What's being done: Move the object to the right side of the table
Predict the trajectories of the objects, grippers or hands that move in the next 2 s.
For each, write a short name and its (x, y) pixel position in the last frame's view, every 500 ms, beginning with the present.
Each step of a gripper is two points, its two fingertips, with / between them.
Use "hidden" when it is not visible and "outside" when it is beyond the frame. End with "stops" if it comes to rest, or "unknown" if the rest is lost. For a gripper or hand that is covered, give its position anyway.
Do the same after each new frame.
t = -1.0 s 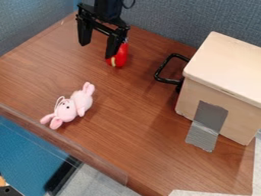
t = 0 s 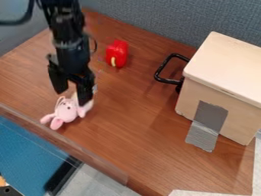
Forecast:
pink plush bunny: (71, 108) (75, 111) (83, 99) (128, 113) (148, 137)
black robot gripper: (61, 91)/(84, 104) (69, 106)/(87, 118) (79, 95)/(92, 102) (126, 108)/(138, 116) (146, 133)/(159, 142)

